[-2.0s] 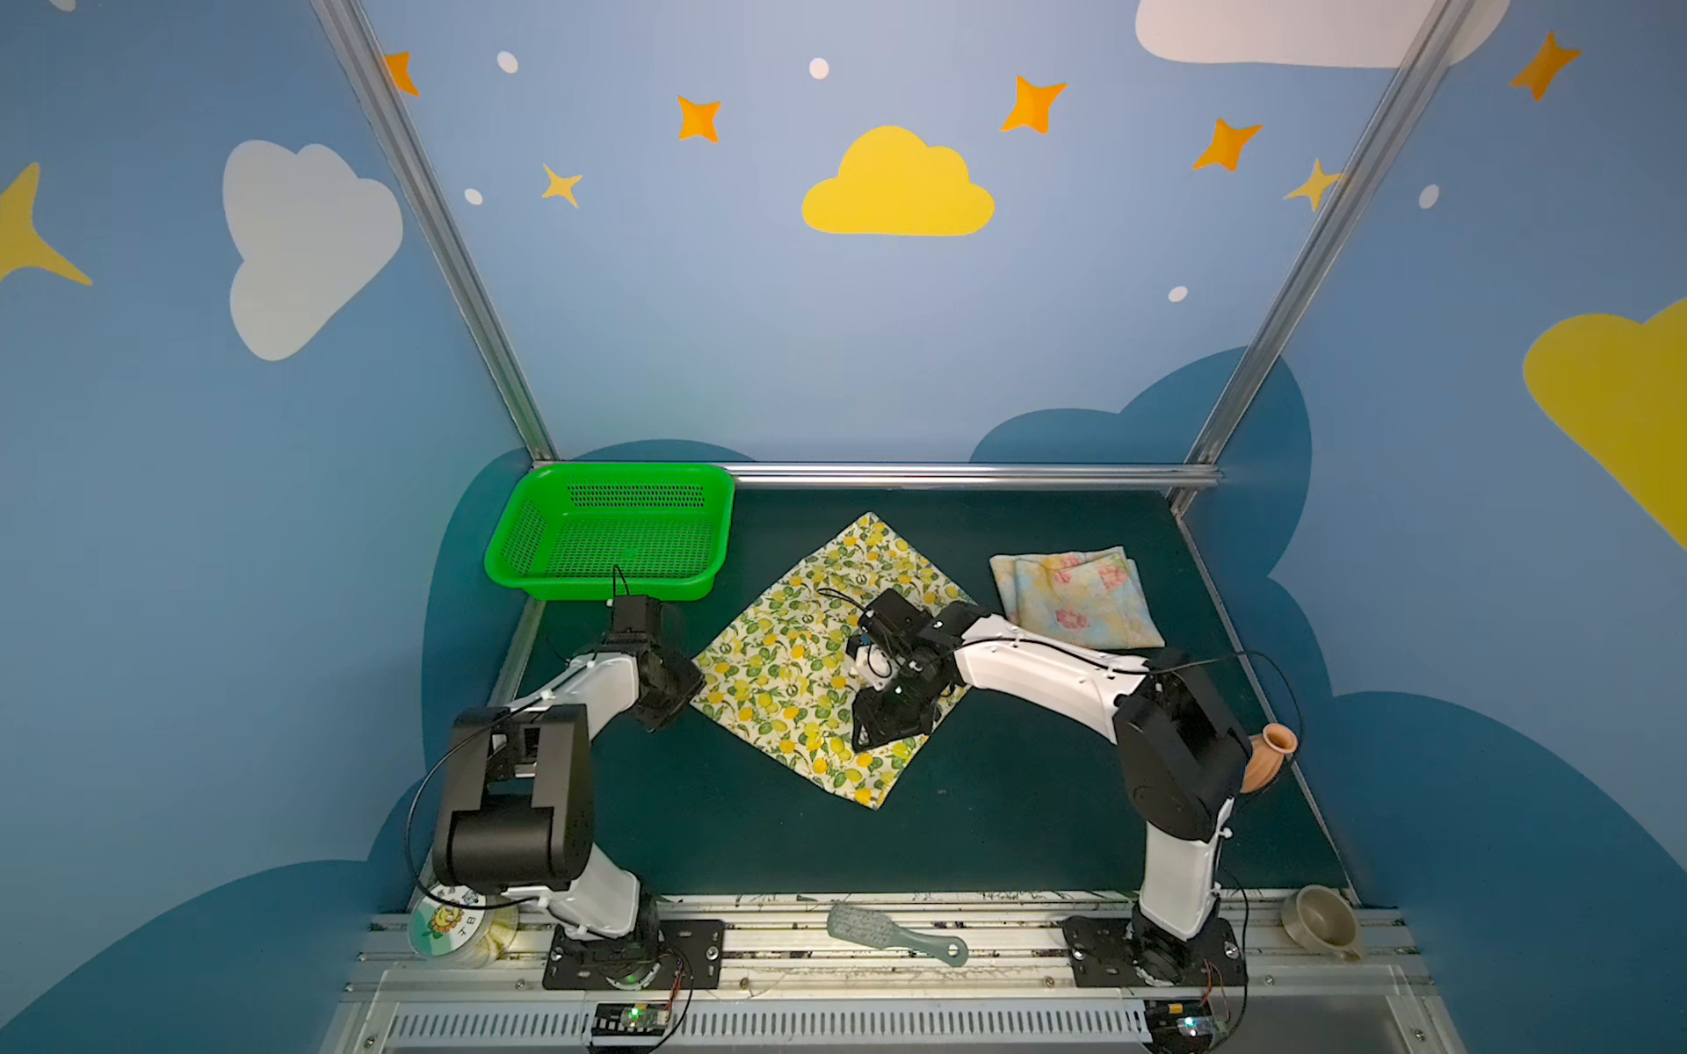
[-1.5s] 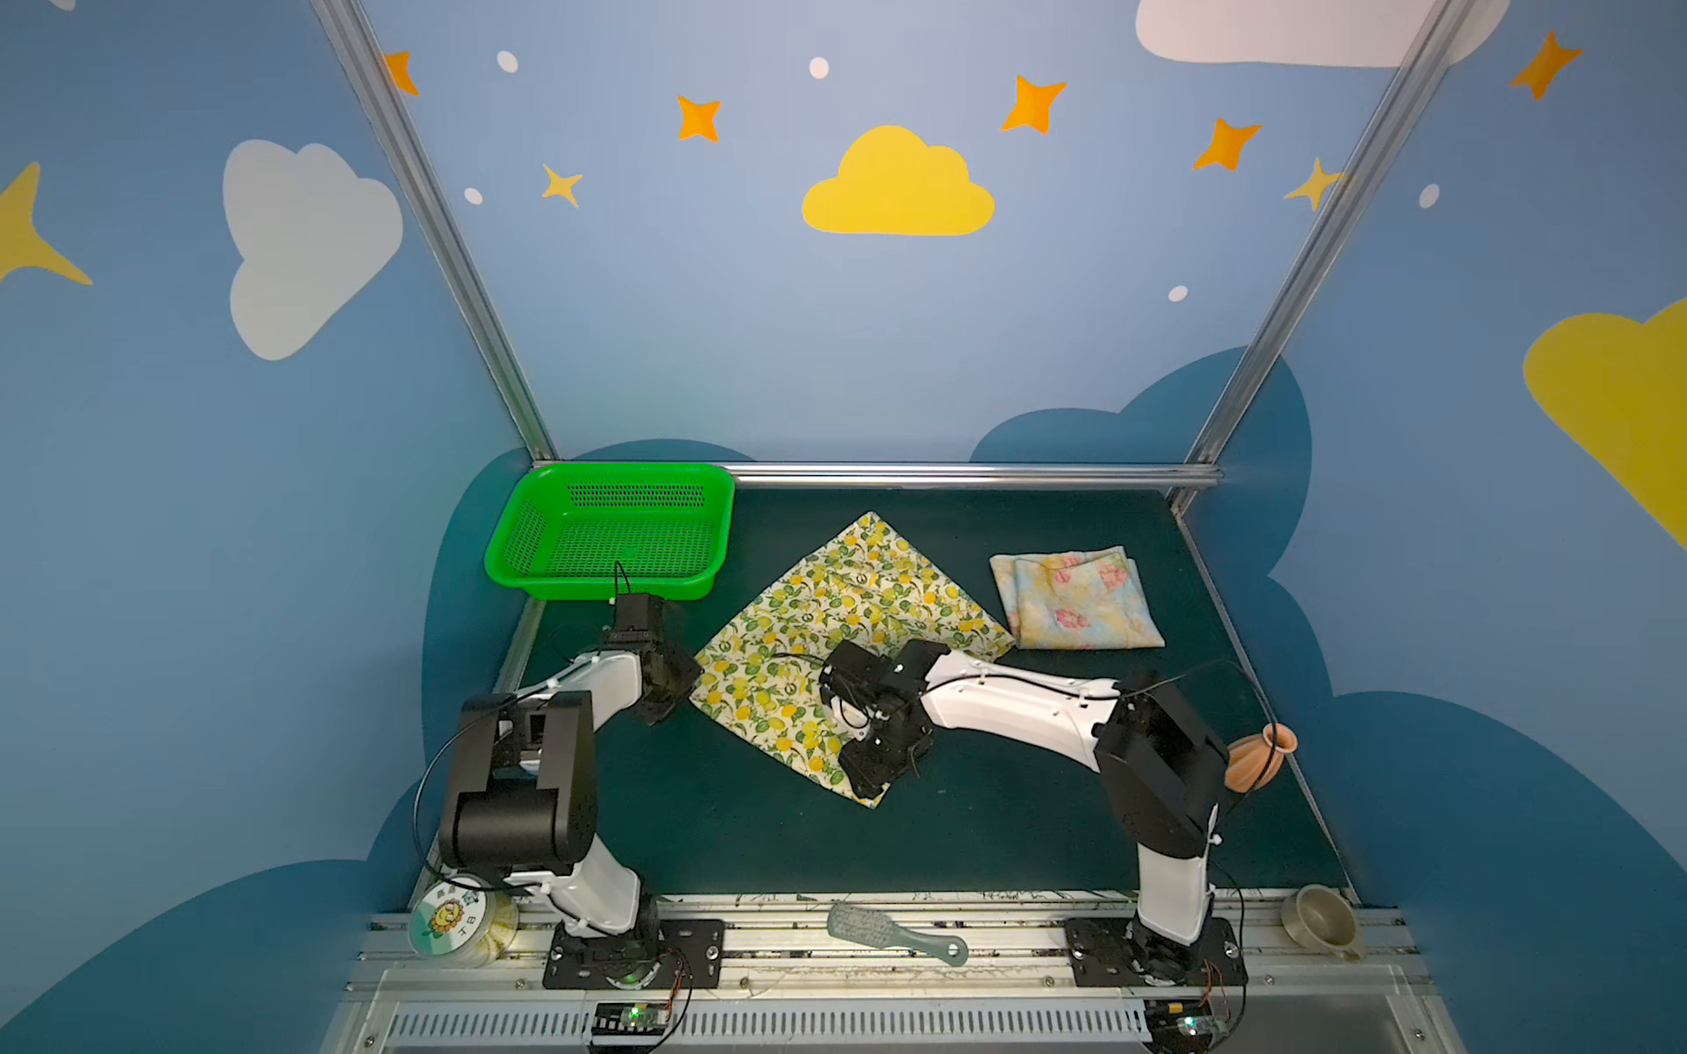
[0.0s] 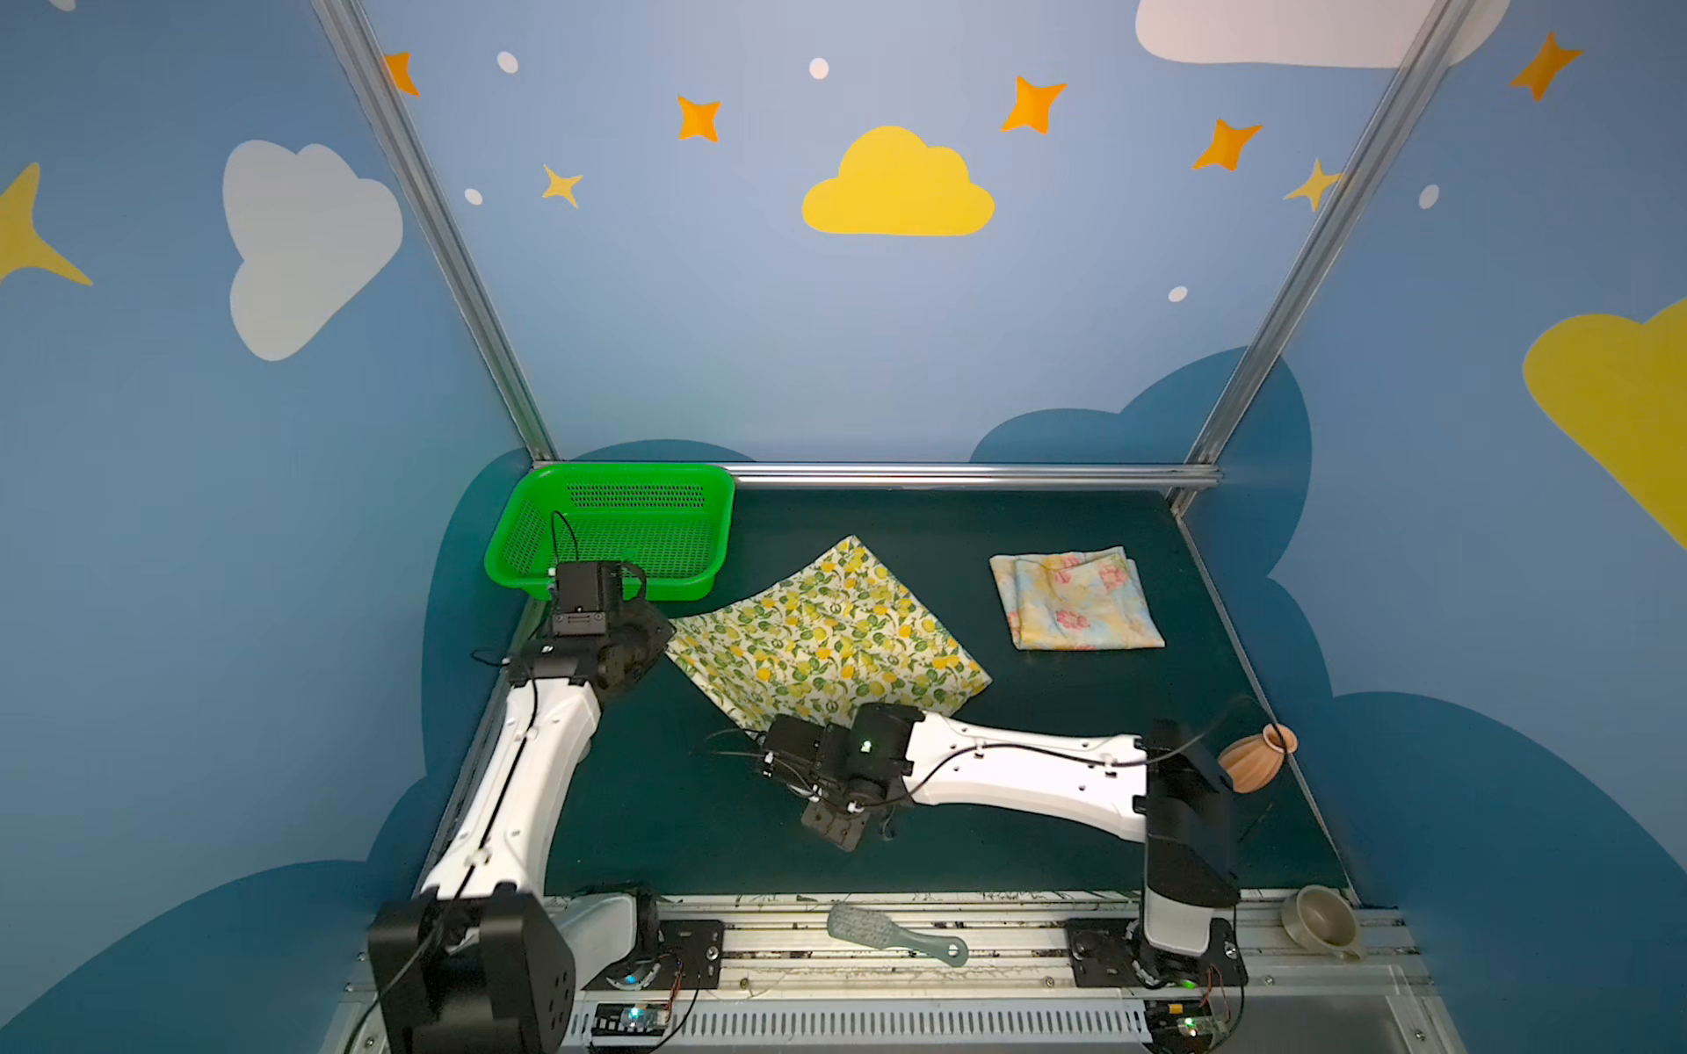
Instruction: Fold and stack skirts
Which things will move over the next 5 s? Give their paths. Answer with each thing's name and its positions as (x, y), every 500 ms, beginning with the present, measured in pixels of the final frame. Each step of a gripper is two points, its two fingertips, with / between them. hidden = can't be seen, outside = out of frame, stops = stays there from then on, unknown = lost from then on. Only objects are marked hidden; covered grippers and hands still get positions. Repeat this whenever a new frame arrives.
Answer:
lemon-print skirt: (830, 653) (788, 693) (766, 716) (777, 714) (767, 719) (754, 725) (769, 718) stops
robot's left gripper: (656, 636)/(657, 636) (619, 641)/(619, 641) (692, 589)/(692, 589) (721, 595)/(721, 594) (646, 629)/(646, 629) (641, 626)/(641, 626) (712, 590)/(713, 590) (735, 597)/(735, 596) (738, 600)/(738, 600) (723, 606)/(739, 596) (726, 571)/(745, 559)
robot's right gripper: (835, 809)/(835, 809) (810, 848)/(811, 847) (875, 730)/(875, 729) (885, 736)/(885, 736) (830, 812)/(830, 812) (837, 783)/(838, 783) (874, 738)/(874, 738) (885, 741)/(886, 741) (891, 741)/(891, 741) (893, 736)/(901, 736) (902, 720)/(917, 716)

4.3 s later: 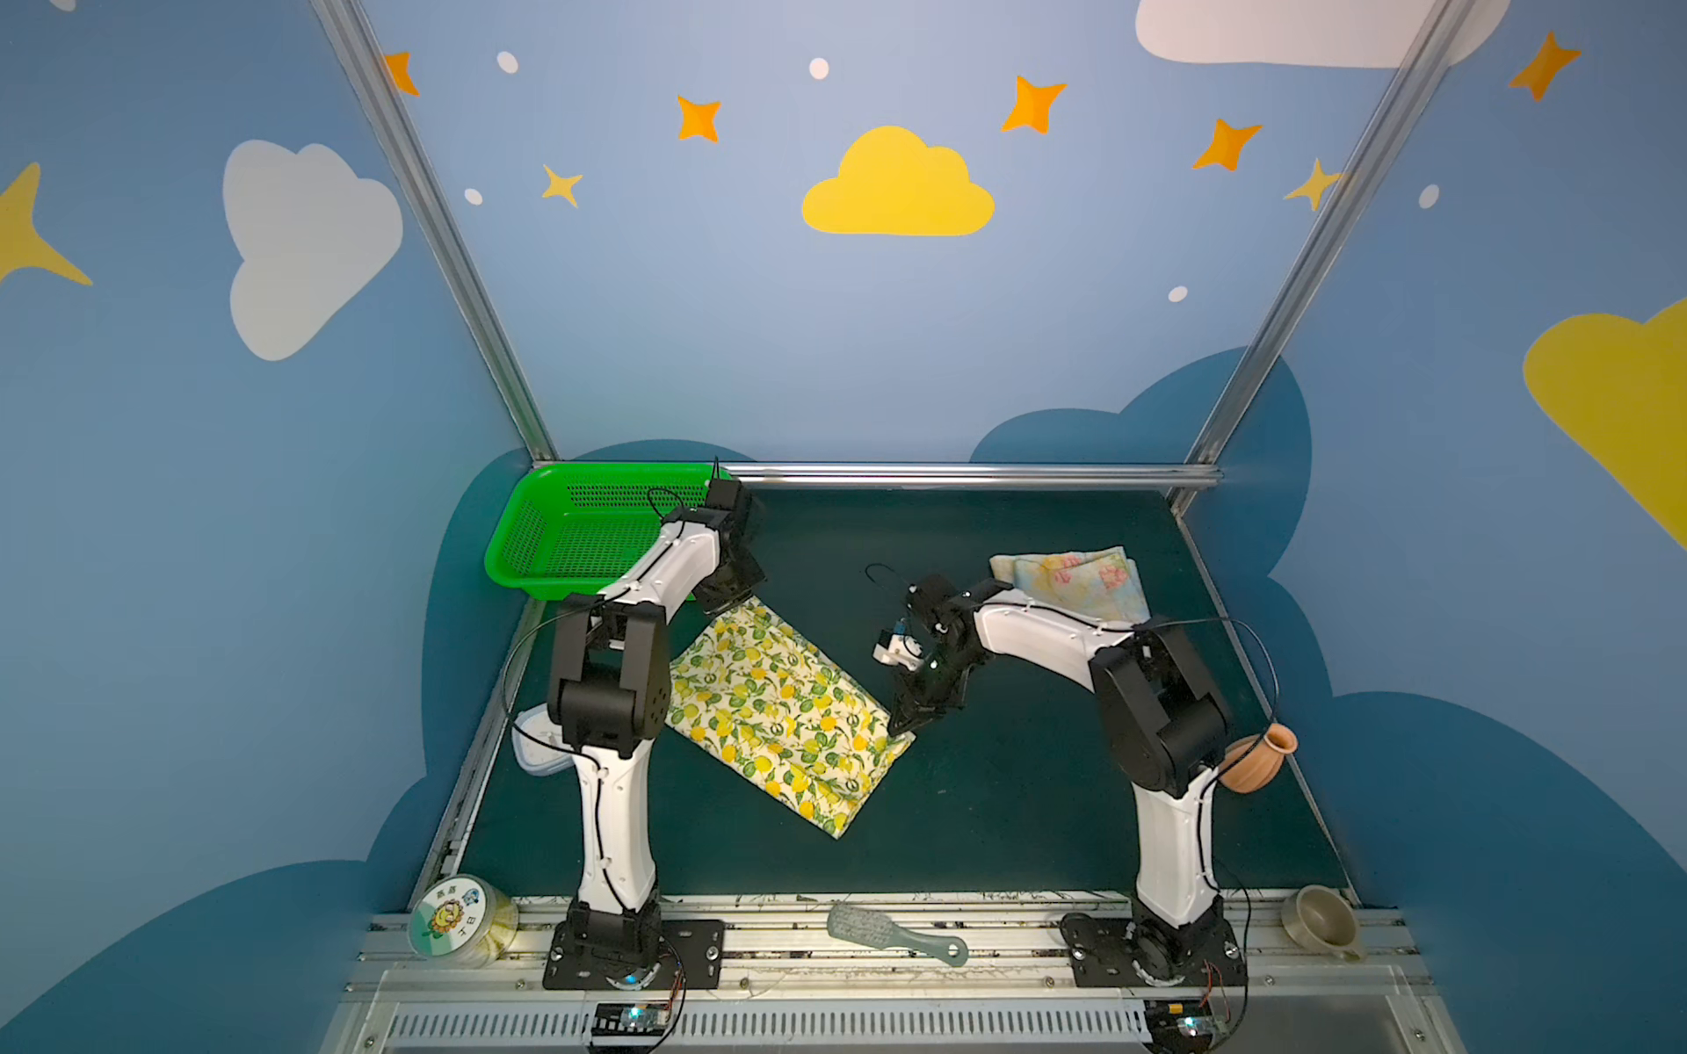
lemon-print skirt: (778, 714) (778, 714) (778, 714) (778, 714) (791, 706) (807, 698) (807, 698) (810, 698) (818, 704) (826, 711) (832, 709)
robot's left gripper: (734, 601)/(734, 601) (714, 585)/(741, 568) (743, 655)/(755, 648) (740, 707)/(749, 703) (754, 709)/(761, 704) (764, 685)/(771, 680) (728, 708)/(734, 704) (728, 727)/(731, 725) (736, 764)/(739, 762) (771, 723)/(776, 720) (815, 748)/(815, 748)
robot's right gripper: (892, 735)/(893, 735) (908, 723)/(928, 721) (884, 747)/(884, 746) (880, 749)/(881, 749) (893, 709)/(894, 709) (919, 694)/(920, 694) (855, 727)/(856, 727) (869, 763)/(870, 763) (900, 756)/(901, 756) (910, 728)/(910, 728) (922, 745)/(923, 745)

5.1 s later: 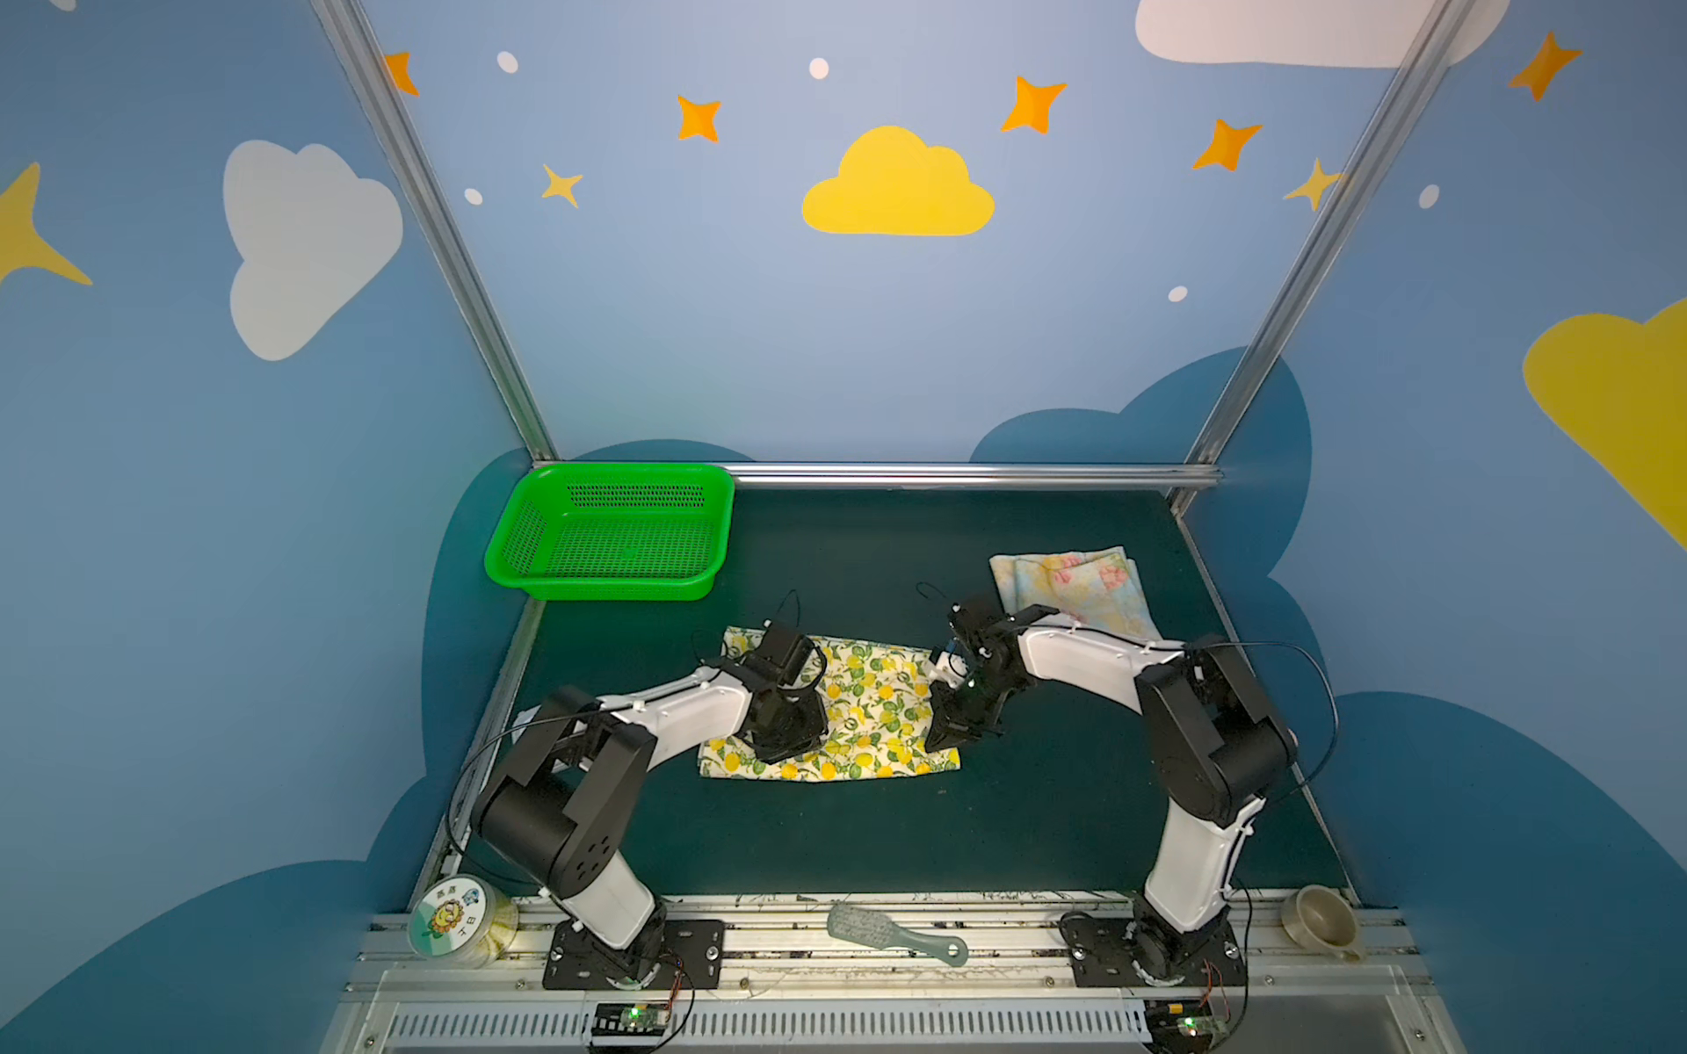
robot's left gripper: (818, 746)/(819, 746) (802, 736)/(803, 736) (731, 789)/(732, 789) (729, 762)/(729, 762) (719, 780)/(719, 780) (772, 688)/(772, 688) (855, 670)/(856, 670) (869, 690)/(870, 690) stops
robot's right gripper: (926, 749)/(927, 750) (939, 751)/(939, 751) (942, 760)/(943, 760) (940, 724)/(940, 724) (950, 666)/(951, 666) (953, 696)/(969, 708) (944, 705)/(961, 723) (939, 704)/(955, 721) (932, 707)/(950, 723) (926, 704)/(942, 719) (922, 701)/(934, 713)

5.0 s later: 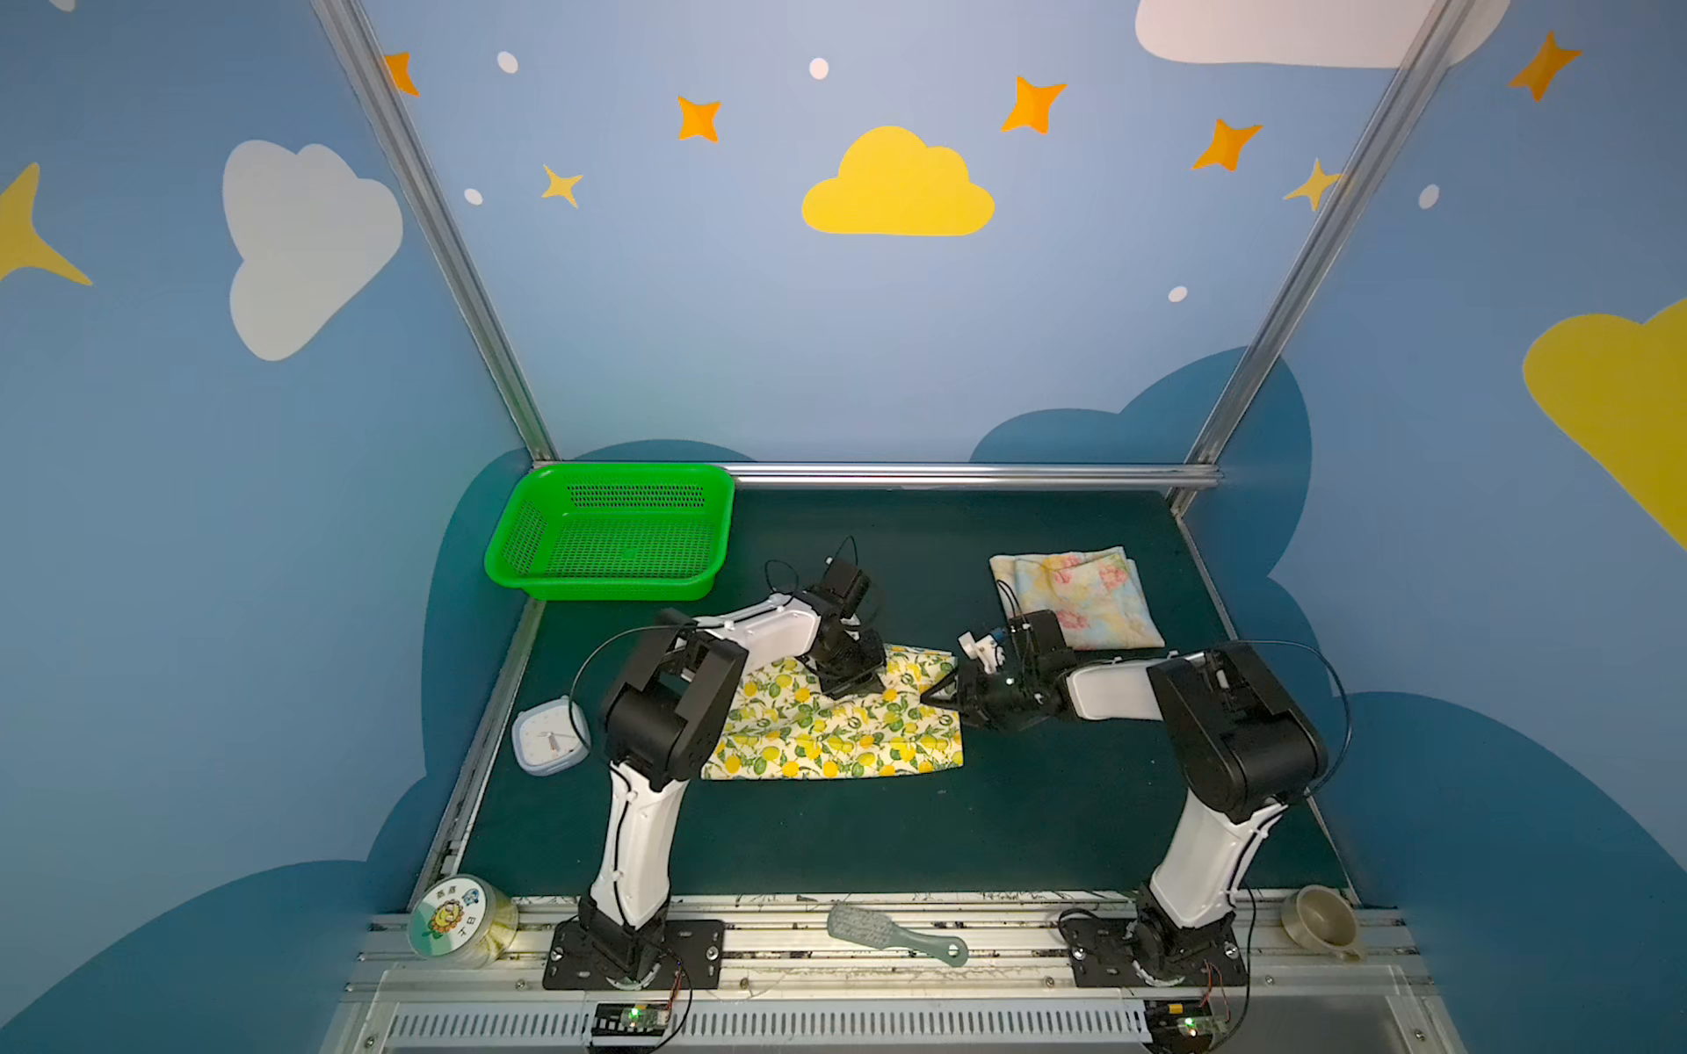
lemon-print skirt: (833, 709) (836, 706) (843, 711) (874, 717) (880, 722) (872, 725) (884, 723) (912, 720) stops
robot's left gripper: (882, 689)/(882, 689) (883, 686)/(883, 686) (824, 689)/(824, 689) (805, 727)/(806, 726) (818, 750)/(818, 750) (822, 747)/(823, 747) (826, 747)/(826, 746) (870, 741)/(870, 741) (898, 739)/(898, 739) (884, 743)/(884, 743) (866, 737)/(867, 736)
robot's right gripper: (922, 701)/(934, 713) (923, 709)/(923, 709) (935, 690)/(936, 691) (964, 679)/(965, 680) (959, 686)/(961, 686) (935, 681)/(937, 680) (905, 684)/(906, 684) (941, 672)/(942, 672) (929, 688)/(930, 688) (919, 696)/(920, 696) (918, 697)/(919, 697)

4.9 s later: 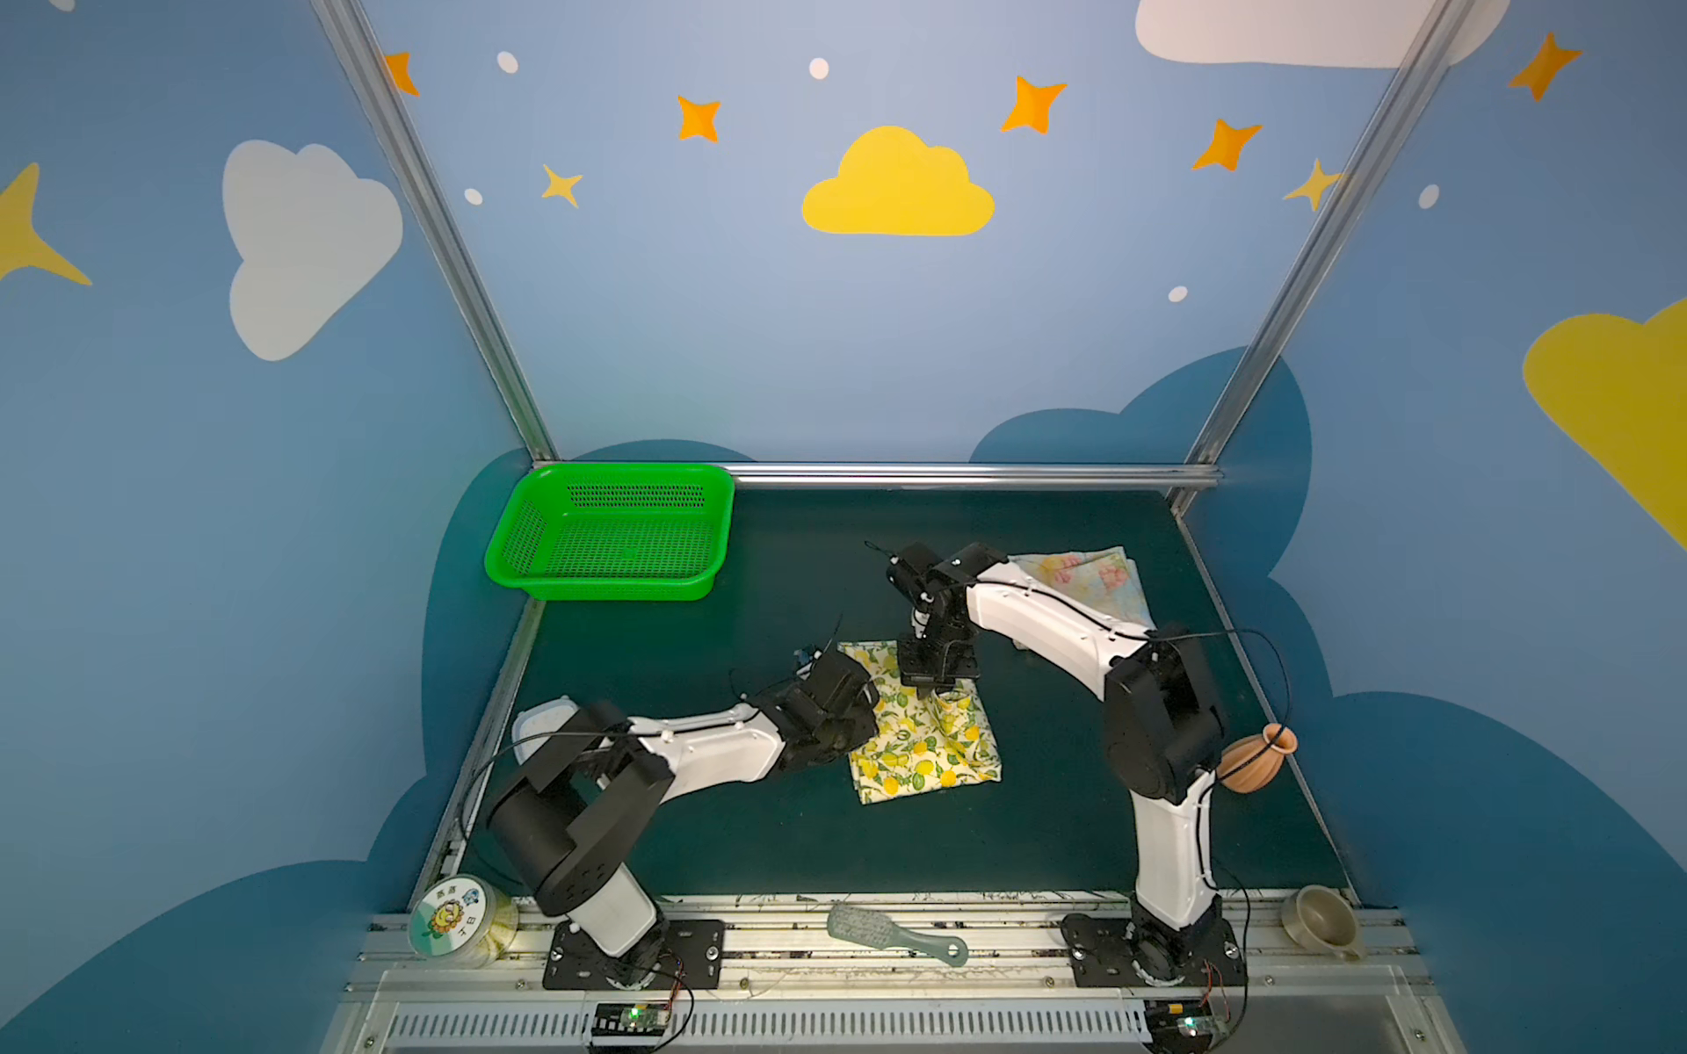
robot's left gripper: (867, 726)/(867, 726) (874, 735)/(874, 735) (875, 735)/(875, 735) (861, 744)/(861, 744) (860, 743)/(861, 743) (861, 743)/(861, 743) (861, 743)/(861, 743) (861, 743)/(861, 743) (833, 743)/(834, 743) (811, 733)/(811, 732) (807, 716)/(807, 716)
robot's right gripper: (919, 697)/(920, 697) (913, 695)/(914, 695) (899, 693)/(900, 694) (892, 701)/(893, 702) (884, 709)/(885, 709) (892, 720)/(893, 721) (893, 712)/(894, 712) (884, 711)/(885, 712) (865, 709)/(889, 717) stops

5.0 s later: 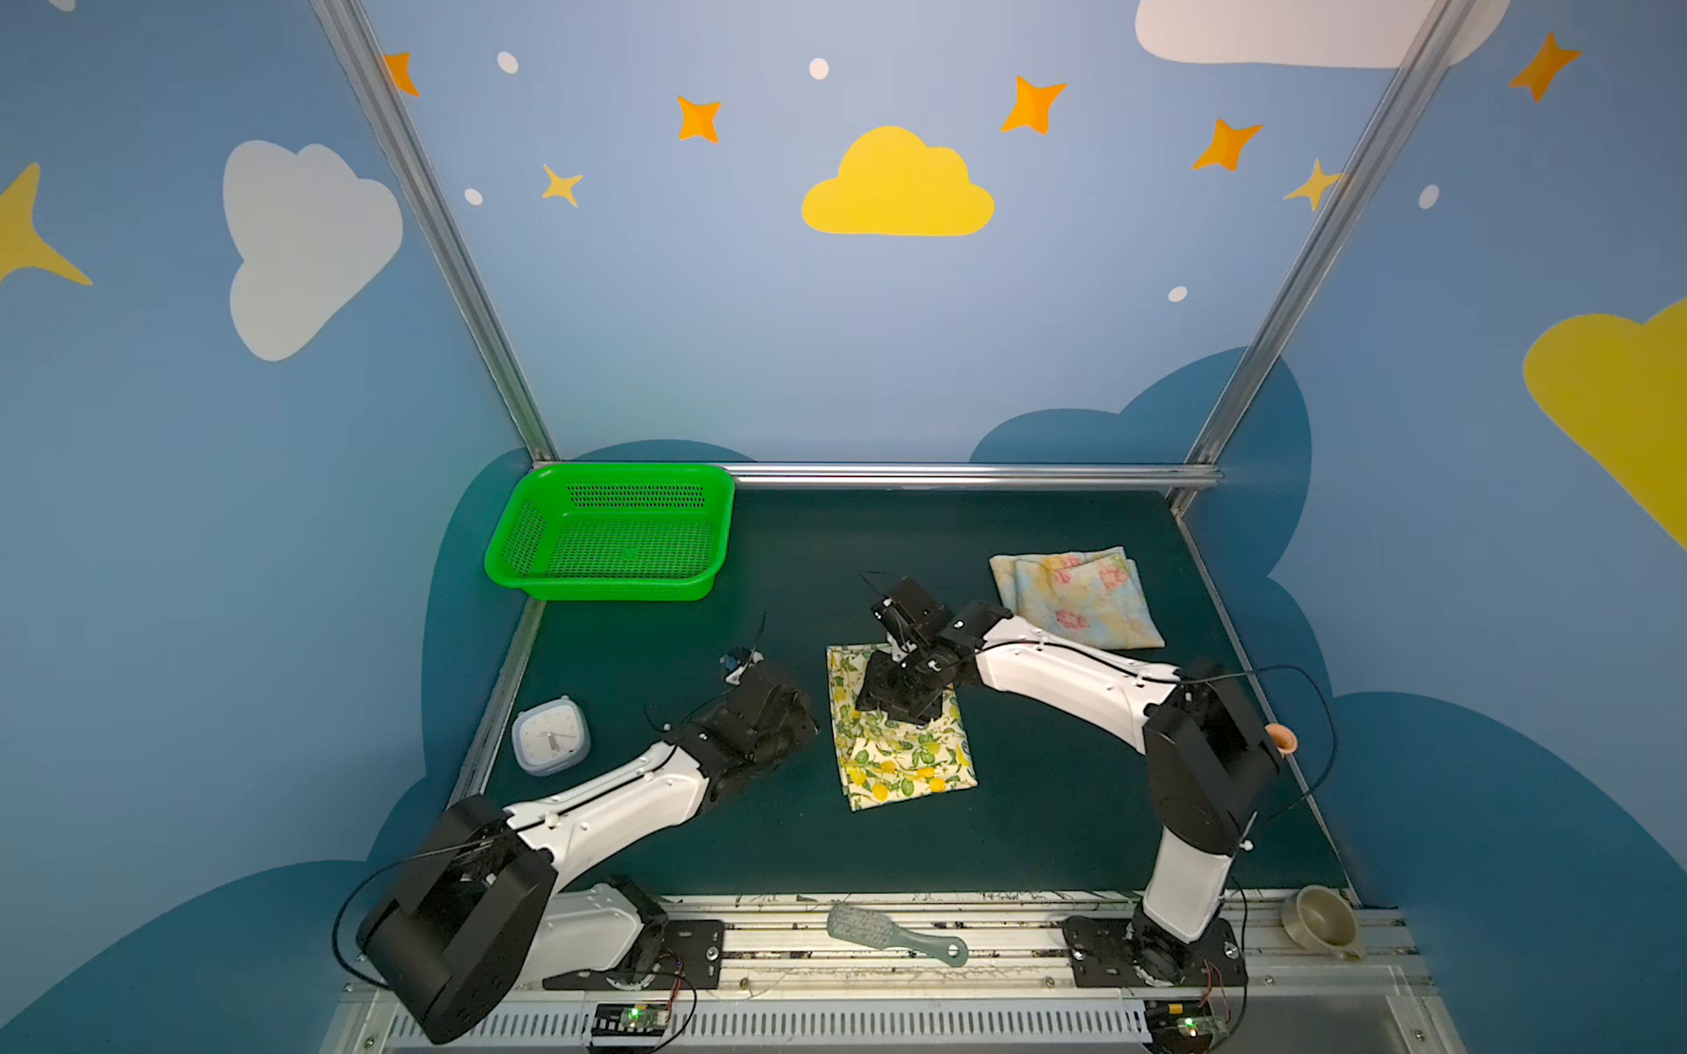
lemon-print skirt: (899, 725) (899, 725) (899, 725) (899, 725) (899, 725) (899, 725) (893, 727) (882, 732) (871, 736) stops
robot's left gripper: (807, 716)/(807, 716) (865, 663)/(865, 662) (869, 663)/(869, 662) (872, 652)/(872, 652) (902, 639)/(902, 639) (898, 750)/(898, 750) (888, 762)/(889, 762) (843, 733)/(844, 733) (793, 699)/(808, 690) (812, 703)/(822, 697) (808, 703)/(814, 699)
robot's right gripper: (857, 707)/(885, 717) (879, 740)/(880, 740) (870, 752)/(870, 752) (868, 771)/(868, 771) (950, 688)/(951, 688) (929, 635)/(930, 635) (915, 667)/(916, 667) (939, 702)/(939, 703) (921, 743)/(922, 744) (914, 703)/(914, 704) (926, 703)/(926, 704)

